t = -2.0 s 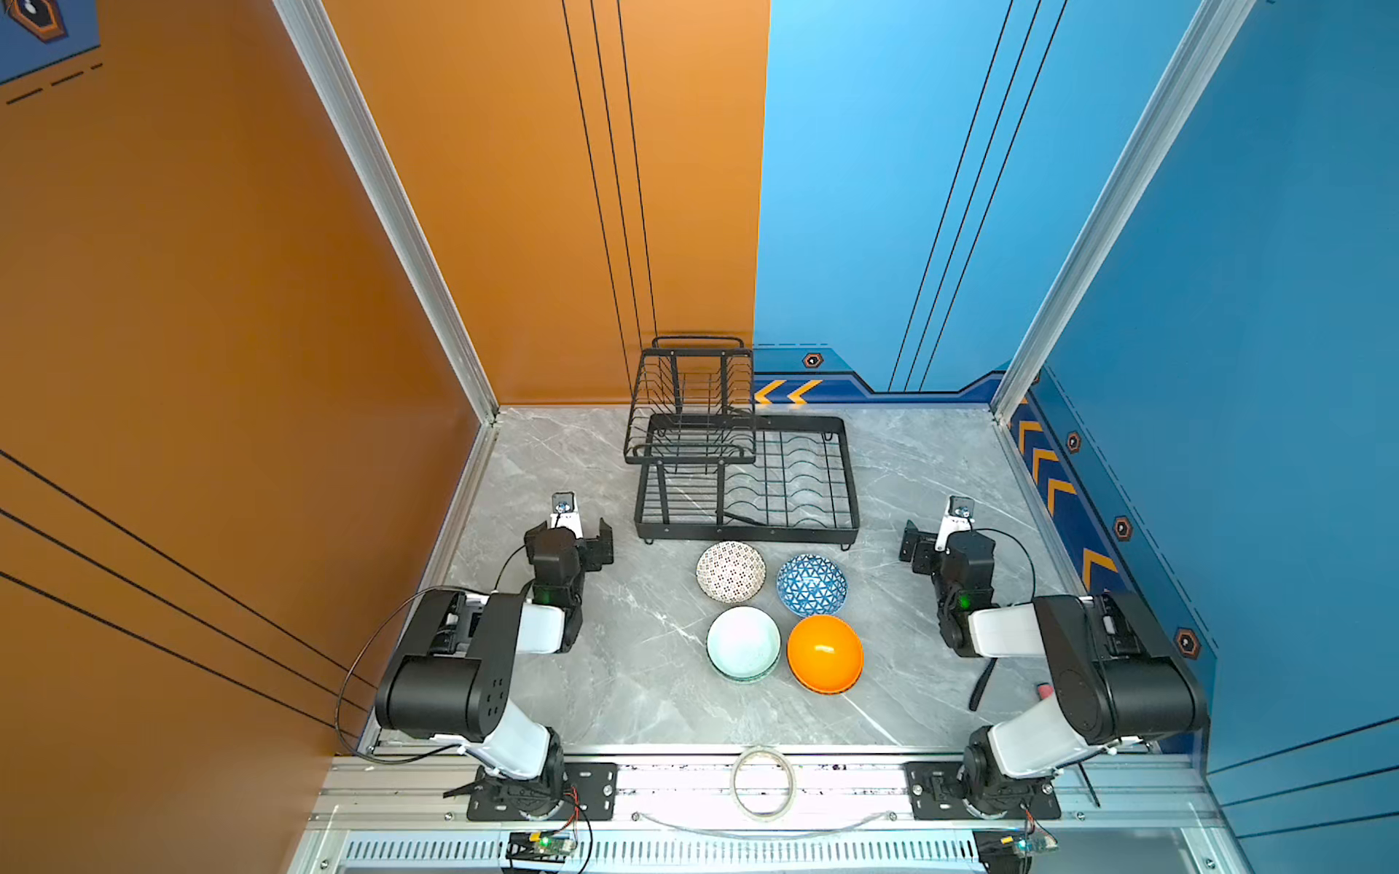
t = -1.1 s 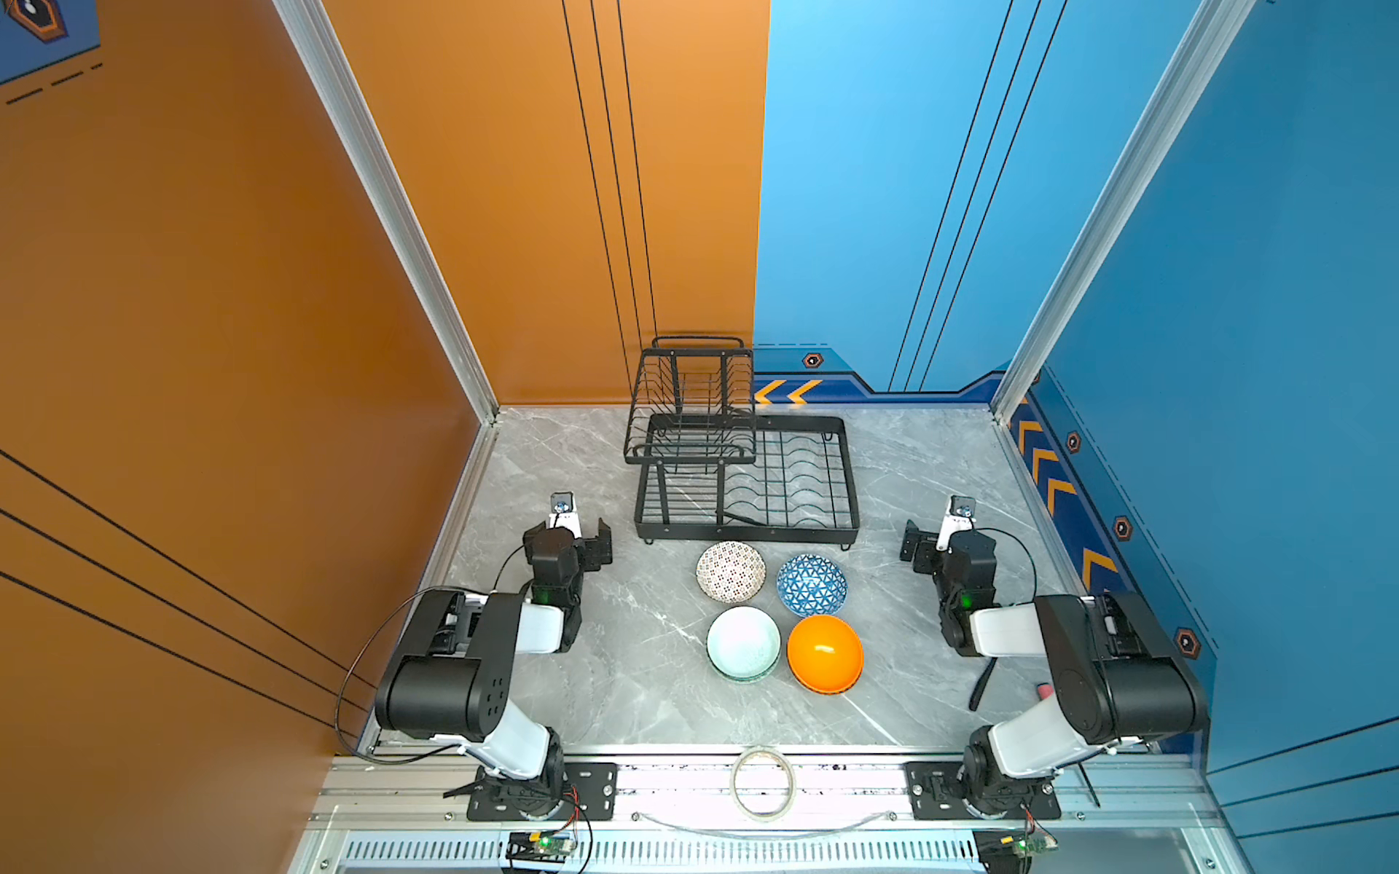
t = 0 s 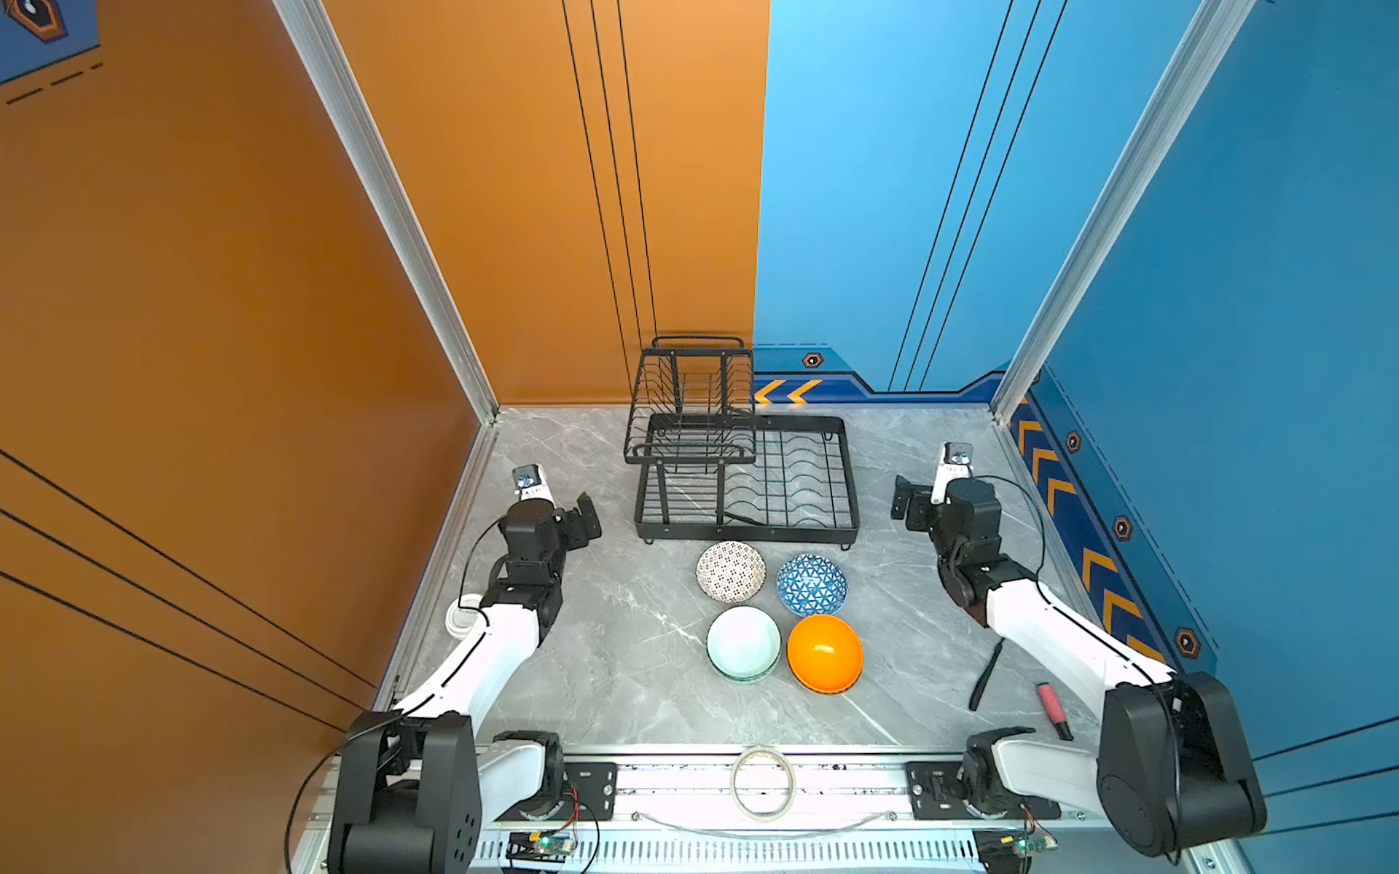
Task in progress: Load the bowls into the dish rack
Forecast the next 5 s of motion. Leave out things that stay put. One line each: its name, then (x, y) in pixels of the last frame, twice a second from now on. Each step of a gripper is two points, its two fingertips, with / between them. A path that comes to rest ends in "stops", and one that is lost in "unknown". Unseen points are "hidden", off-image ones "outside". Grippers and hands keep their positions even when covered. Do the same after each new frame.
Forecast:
white patterned bowl: (730, 572) (730, 572) (730, 572) (730, 573) (732, 577) (721, 571) (723, 555) (742, 544) (754, 532) (767, 533) (775, 531)
robot's left gripper: (533, 511)/(587, 498) (617, 549)/(660, 538) (676, 578)/(719, 571) (705, 583)/(723, 581) (707, 577)/(710, 577) (693, 568)/(697, 568) (694, 545)/(698, 545) (715, 523)/(718, 524) (732, 515)/(735, 516) (741, 518)/(744, 519) (746, 515)/(750, 516)
robot's right gripper: (901, 480)/(960, 484) (844, 485)/(897, 475) (821, 502)/(871, 489) (821, 503)/(871, 489) (821, 506)/(871, 492) (818, 513)/(866, 499) (797, 524)/(840, 507) (771, 537)/(807, 521) (769, 524)/(792, 518) (781, 521)/(792, 519) (789, 521)/(797, 519)

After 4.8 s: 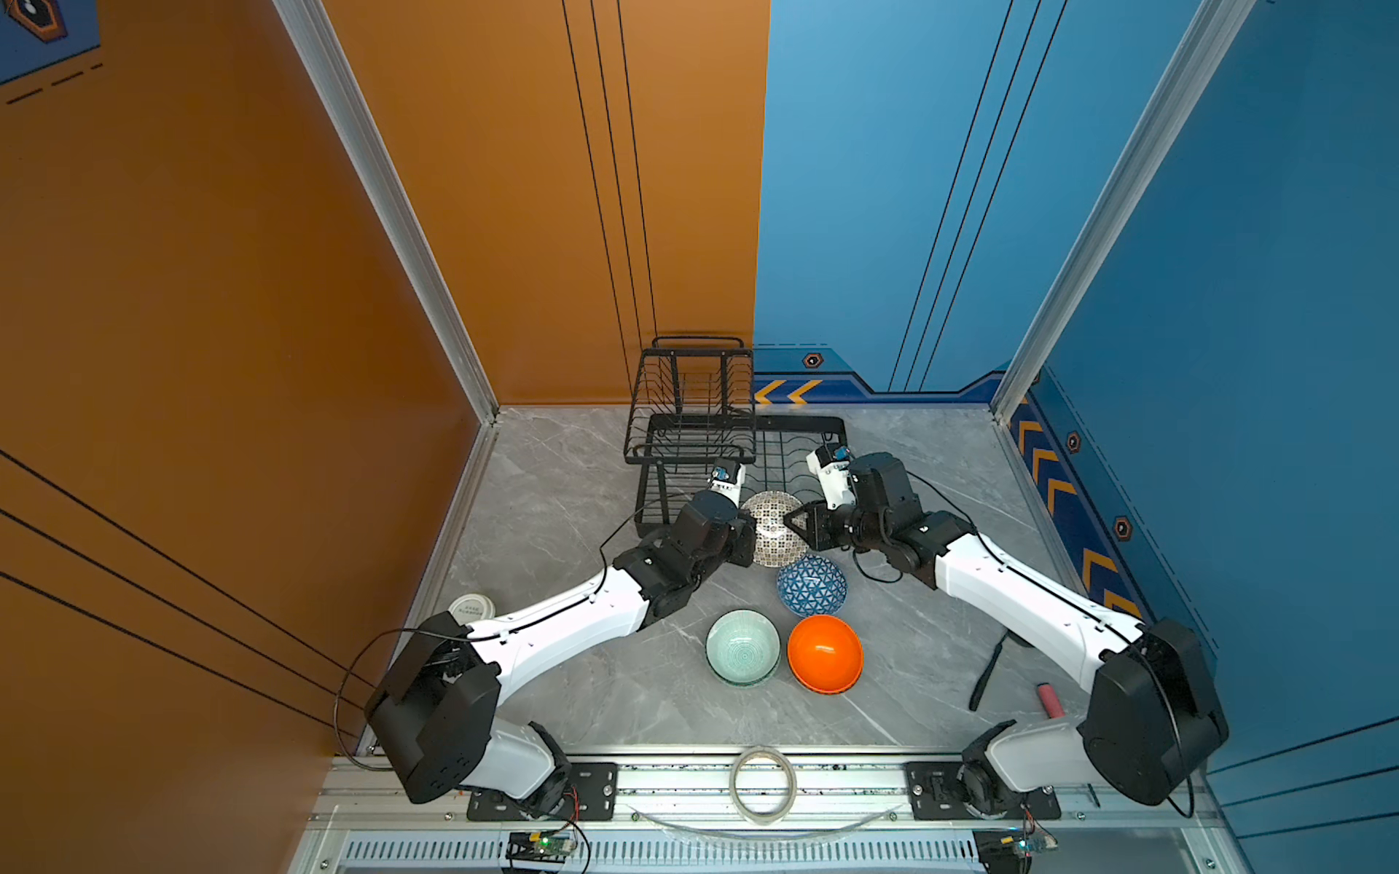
white patterned bowl: (774, 529) (776, 535) (780, 520) (788, 516) (798, 520) (796, 498) (794, 470) (784, 448) (770, 436) (753, 430) (748, 426)
robot's left gripper: (746, 513)/(750, 514) (728, 509)/(772, 527) (693, 495)/(743, 516) (682, 504)/(731, 524) (675, 504)/(724, 523) (674, 506)/(723, 524) (673, 505)/(721, 522) (672, 508)/(721, 526) (670, 489)/(722, 506) stops
robot's right gripper: (788, 518)/(797, 517) (793, 521)/(800, 519) (800, 498)/(804, 497) (800, 492)/(803, 491) (813, 489)/(815, 486) (814, 461)/(816, 459) (800, 449)/(800, 447) (791, 427)/(792, 425) (774, 417)/(775, 415) (762, 414)/(763, 412) (757, 405)/(757, 403)

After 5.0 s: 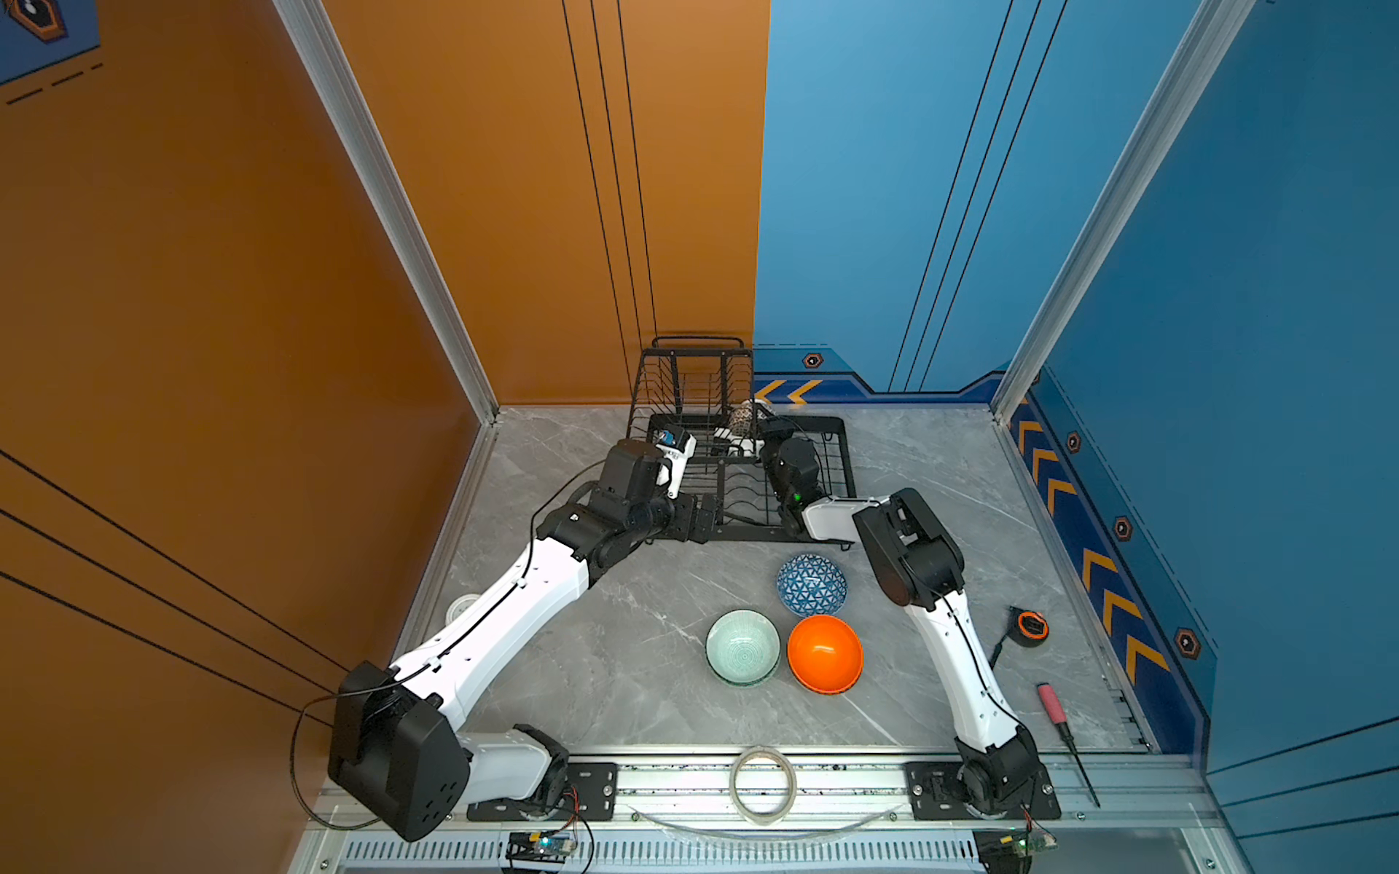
robot's left gripper: (669, 489)/(720, 506) (669, 489)/(720, 506) (668, 492)/(719, 509) (668, 492)/(719, 509) (662, 498)/(713, 514) (660, 499)/(711, 515) (659, 499)/(710, 515) (659, 501)/(710, 517) (656, 509)/(707, 525) (651, 513)/(702, 530) (659, 522)/(710, 542)
robot's right gripper: (757, 405)/(757, 403) (753, 403)/(754, 401) (753, 406)/(754, 405) (753, 413)/(753, 411) (743, 420)/(743, 418) (745, 424)/(745, 423) (749, 425)/(750, 424) (754, 431)/(758, 421) (761, 436)/(774, 402) (789, 460)/(811, 419) (819, 457)/(866, 423)

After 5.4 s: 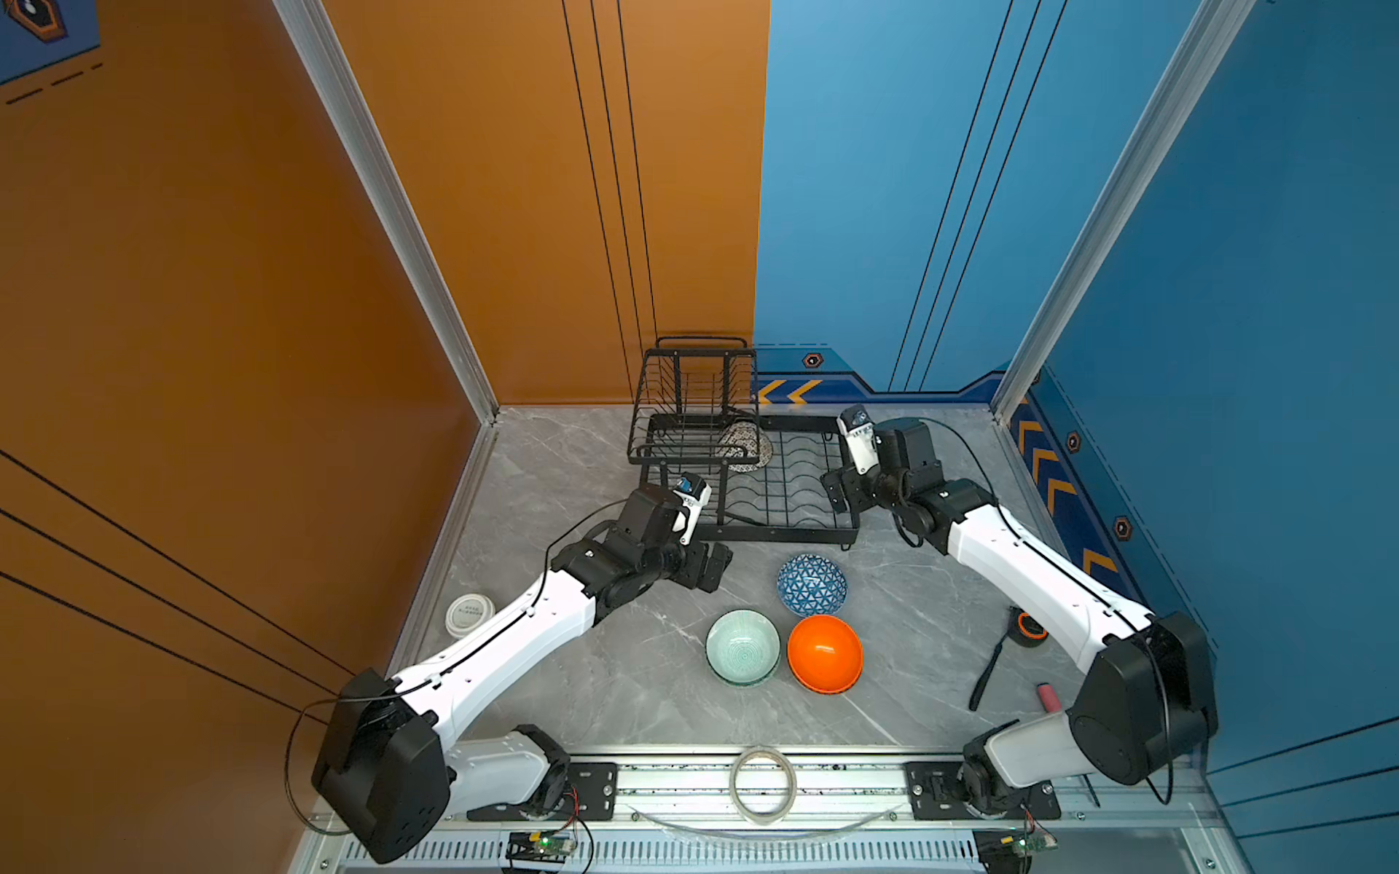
blue patterned bowl: (811, 583) (812, 584) (813, 585) (813, 587) (813, 589) (813, 592) (809, 586) (805, 577) (809, 551) (820, 505) (826, 490)
robot's left gripper: (682, 537)/(731, 558) (728, 552)/(773, 569) (760, 559)/(804, 577) (775, 572)/(808, 586) (780, 579)/(804, 589) (788, 582)/(796, 585) (787, 583)/(789, 584) (777, 564)/(780, 565) (781, 534)/(784, 536) (795, 486)/(797, 487) (803, 471)/(807, 472)

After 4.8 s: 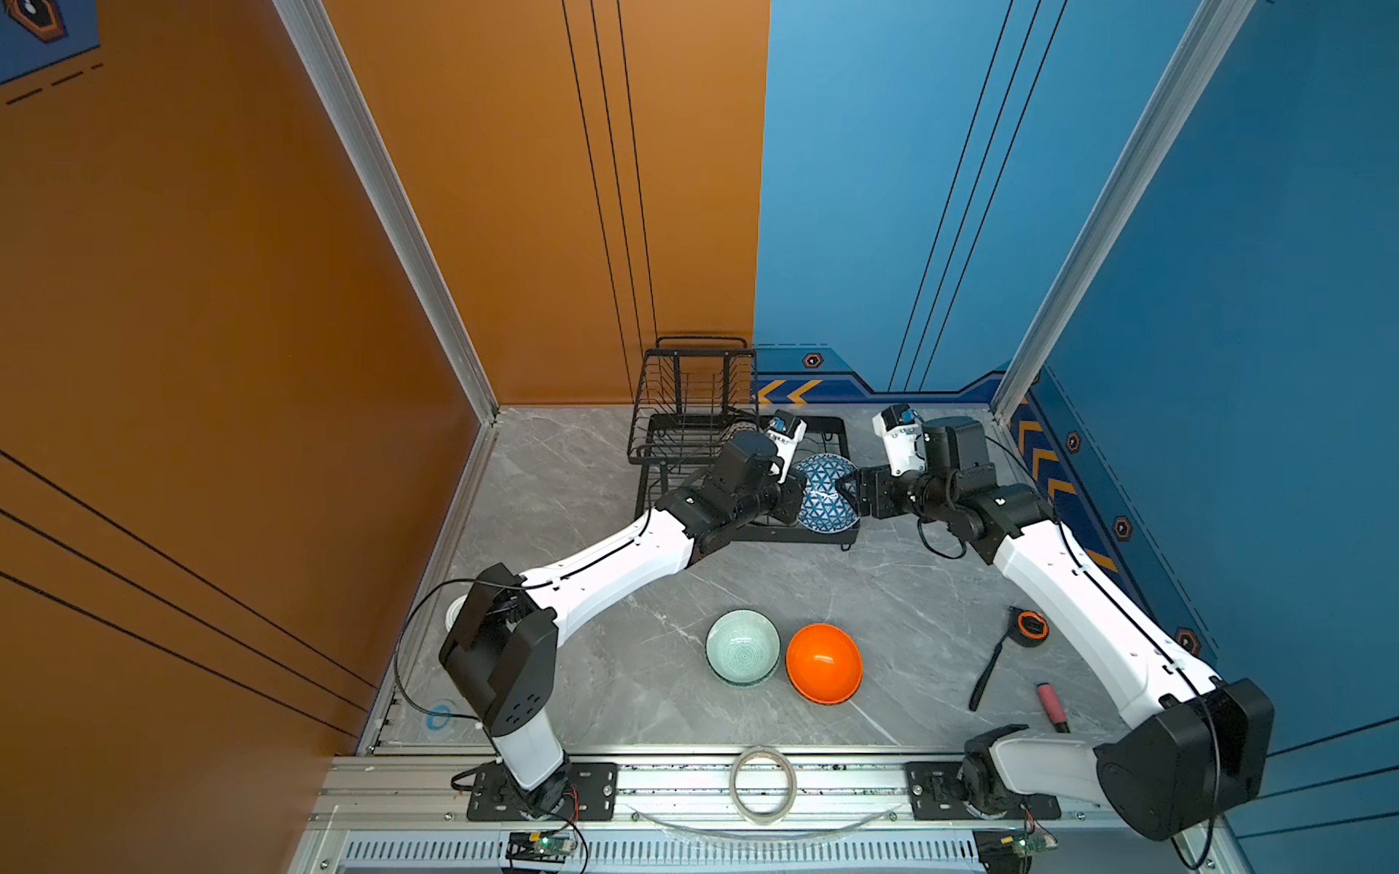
blue patterned bowl: (824, 494) (829, 485) (834, 485) (835, 481) (828, 452) (808, 442) (813, 430) (807, 430) (798, 433) stops
robot's left gripper: (800, 474)/(803, 475) (806, 466)/(808, 467) (794, 465)/(814, 474) (738, 471)/(790, 499) (686, 484)/(740, 506) (678, 483)/(732, 503) (676, 475)/(732, 493) (677, 479)/(731, 496) stops
robot's right gripper: (840, 484)/(878, 477) (842, 476)/(852, 475) (850, 481)/(854, 480) (854, 475)/(858, 474) (854, 436)/(859, 434) (824, 419)/(827, 416) (828, 402)/(831, 399) (820, 409)/(822, 406) stops

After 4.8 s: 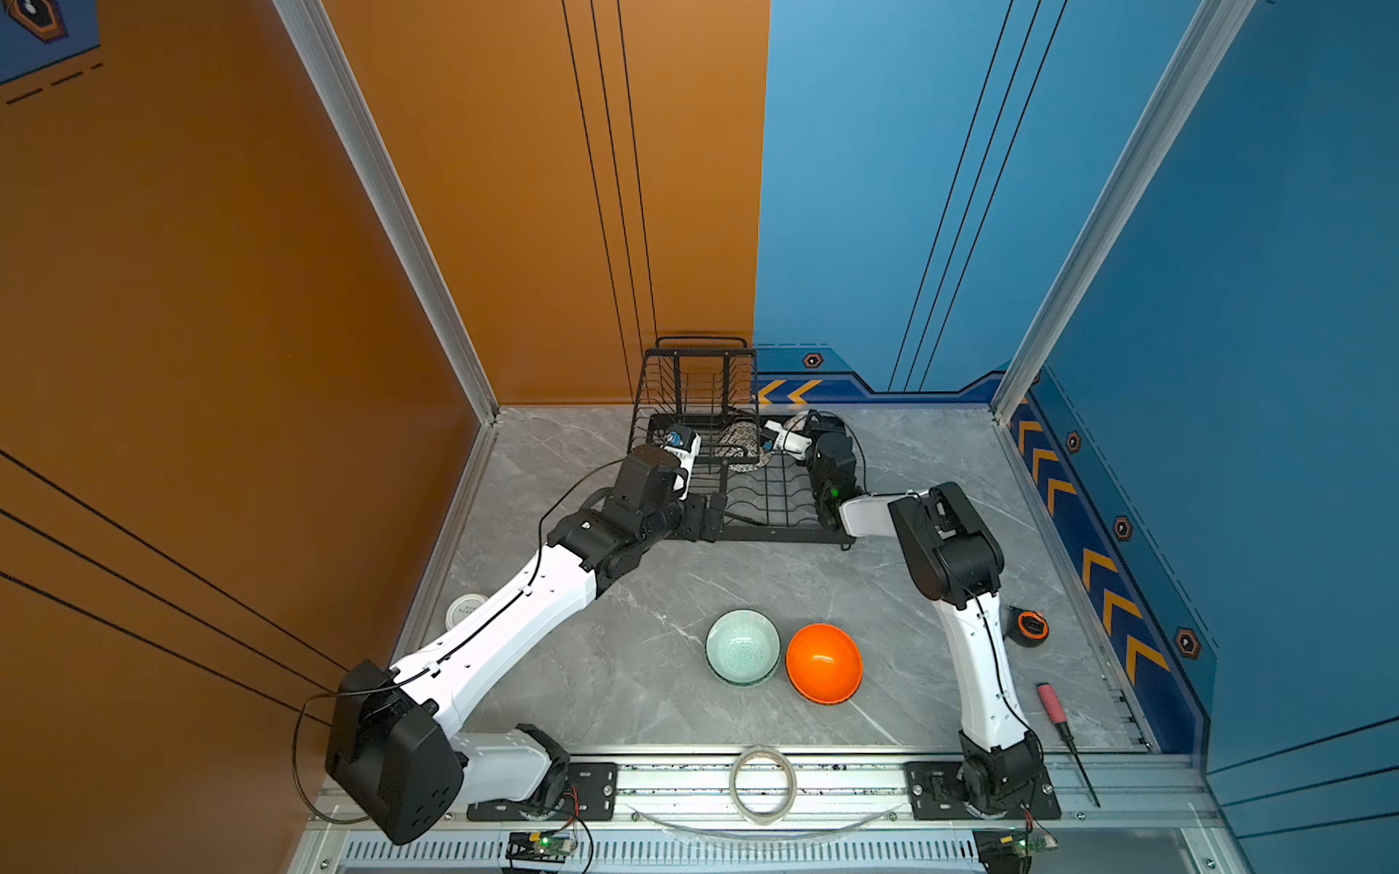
robot's left gripper: (670, 485)/(724, 501) (668, 484)/(722, 499) (666, 488)/(720, 503) (668, 488)/(722, 504) (663, 490)/(717, 505) (650, 512)/(705, 527) (651, 546)/(704, 564) (686, 593)/(730, 615) (711, 621)/(732, 633) (710, 626)/(722, 633) (712, 628)/(717, 630)
robot's right gripper: (813, 413)/(814, 411) (811, 418)/(812, 416) (811, 420)/(812, 416) (808, 425)/(814, 413) (806, 431)/(823, 397) (803, 418)/(836, 380) (808, 445)/(858, 416) (803, 495)/(850, 473) (795, 505)/(842, 484) stops

